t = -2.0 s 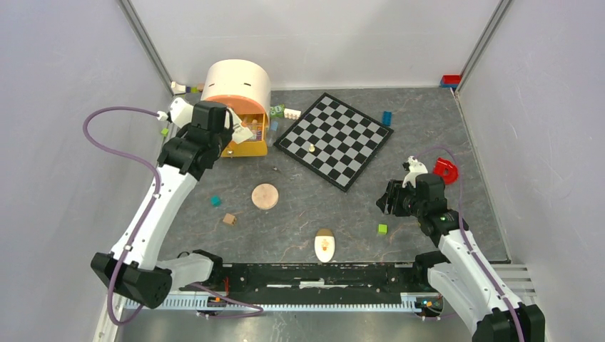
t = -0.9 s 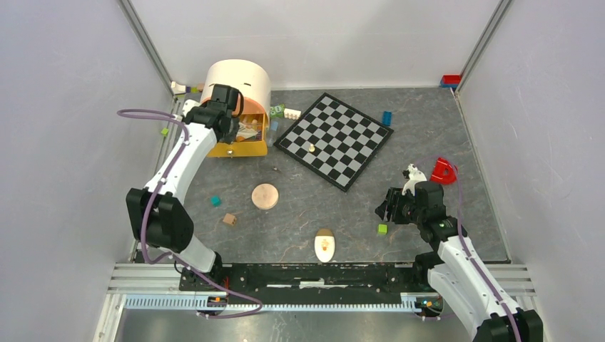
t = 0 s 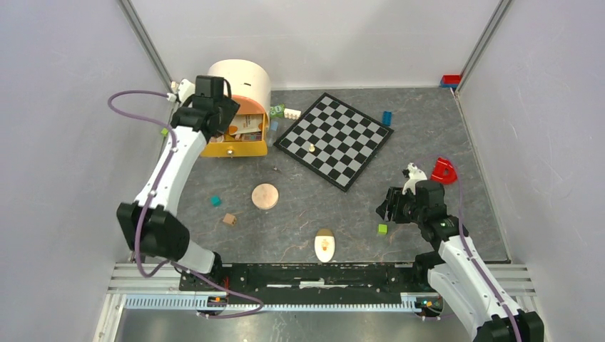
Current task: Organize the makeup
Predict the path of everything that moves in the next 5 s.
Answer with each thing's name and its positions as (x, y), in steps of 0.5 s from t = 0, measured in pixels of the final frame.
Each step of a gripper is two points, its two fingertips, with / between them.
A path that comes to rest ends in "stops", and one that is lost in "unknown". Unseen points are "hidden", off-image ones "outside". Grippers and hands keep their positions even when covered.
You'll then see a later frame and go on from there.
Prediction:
yellow drawer: (237, 136) (237, 136) (237, 136) (238, 135) (240, 132) (243, 128) (242, 123) (241, 119) stops
robot's left gripper: (227, 120)/(235, 107) (219, 139)/(237, 128) (223, 167)/(237, 159) (221, 153)/(230, 148) (229, 149)/(237, 145) (234, 141)/(244, 135) (233, 129)/(242, 124) (235, 118)/(242, 114) (240, 118)/(242, 117) (233, 116)/(237, 114) (233, 147)/(239, 144)

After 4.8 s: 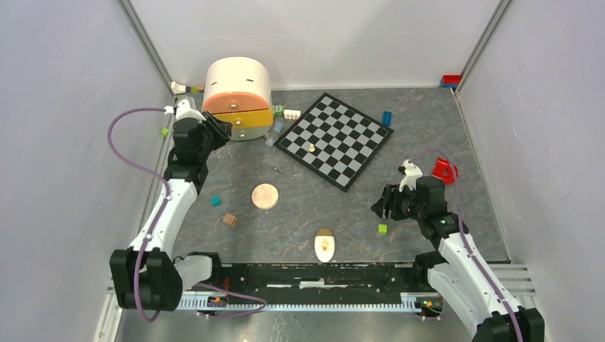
robot's left gripper: (226, 127)/(231, 124) (271, 181)/(280, 179) (289, 213)/(301, 212) (302, 234)/(315, 236) (264, 184)/(279, 179) (229, 130)/(242, 121) (234, 143)/(246, 136) (226, 103)/(238, 98) (230, 109)/(240, 105) (232, 107)/(237, 105) (231, 118)/(236, 116)
robot's right gripper: (371, 207)/(385, 205) (361, 211)/(375, 208) (343, 221)/(355, 217) (340, 240)/(351, 236) (342, 235)/(353, 231) (343, 234)/(355, 230) (344, 235)/(357, 230) stops

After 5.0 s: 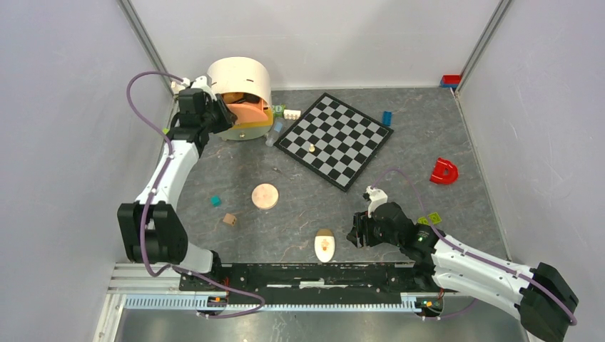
round peach powder puff: (265, 197) (265, 197) (265, 197) (265, 197) (265, 197) (267, 195) (263, 188) (252, 168) (247, 149) (243, 133) (239, 118)
robot's left gripper: (231, 119)/(236, 117) (231, 129)/(235, 127) (227, 137)/(240, 133) (236, 179)/(246, 172) (251, 201)/(259, 196) (254, 201)/(260, 197) (254, 197)/(254, 197) (243, 172)/(243, 172) (229, 147)/(229, 147) (229, 135)/(229, 135) (228, 120)/(228, 120)

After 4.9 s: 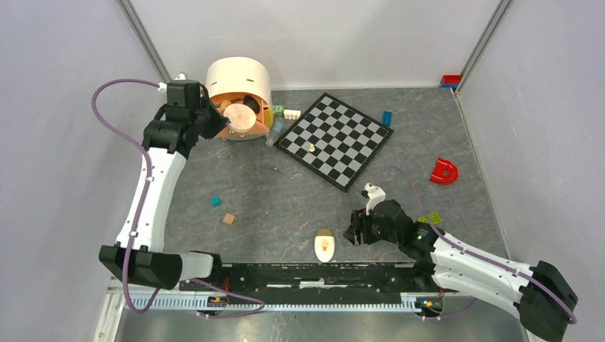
round peach powder puff: (239, 118) (235, 115) (231, 111) (228, 108) (225, 105) (222, 103) (218, 104) (224, 98) (236, 99) (242, 103) (244, 106)
robot's left gripper: (228, 121)/(228, 121) (223, 111)/(223, 111) (220, 114)/(220, 114) (222, 110)/(222, 110) (223, 105)/(223, 105) (214, 110)/(214, 110) (207, 109)/(207, 109) (217, 98)/(217, 98) (231, 100)/(231, 100) (231, 108)/(231, 108) (230, 110)/(234, 106)

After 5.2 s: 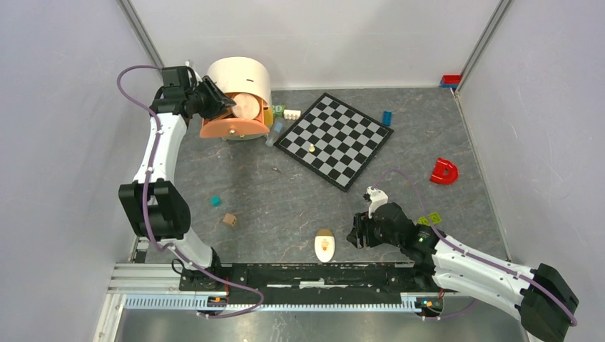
thin metal makeup tool: (279, 172) (279, 172) (279, 172) (279, 172) (279, 172) hidden (288, 180) (287, 185) (279, 193) (274, 188) (271, 188)
robot's left gripper: (228, 109)/(235, 103) (215, 99)/(226, 91) (220, 161)/(231, 154) (224, 186)/(236, 179) (225, 186)/(237, 179) (225, 186)/(237, 179) (225, 186)/(237, 179) (232, 183)/(245, 177) (256, 184)/(267, 178) (260, 183)/(270, 178) (265, 183)/(270, 180)
robot's right gripper: (347, 238)/(362, 233) (347, 237)/(362, 232) (342, 230)/(357, 224) (300, 197)/(315, 185) (284, 187)/(296, 173) (282, 182)/(292, 171) (289, 177)/(289, 177) (298, 187)/(298, 187) (286, 197)/(286, 197) (284, 193)/(284, 193) (280, 191)/(280, 191)

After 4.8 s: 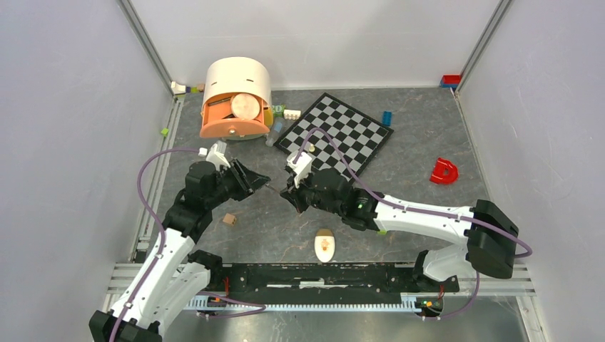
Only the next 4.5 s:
thin metal makeup tool: (271, 188) (271, 187) (259, 158) (232, 117) (219, 101) (222, 102) (225, 104) (220, 103) stops
robot's left gripper: (264, 181)/(269, 178) (267, 181)/(268, 180) (259, 163)/(260, 163) (216, 100)/(217, 99) (209, 95)/(210, 94) (220, 100)/(221, 99) (220, 108)/(226, 100) (215, 107)/(224, 97) (205, 99)/(218, 90) (228, 150)/(242, 145)
robot's right gripper: (281, 192)/(281, 192) (276, 189)/(276, 189) (281, 190)/(289, 182) (313, 203)/(322, 196) (321, 206)/(331, 199) (324, 206)/(334, 200) stops

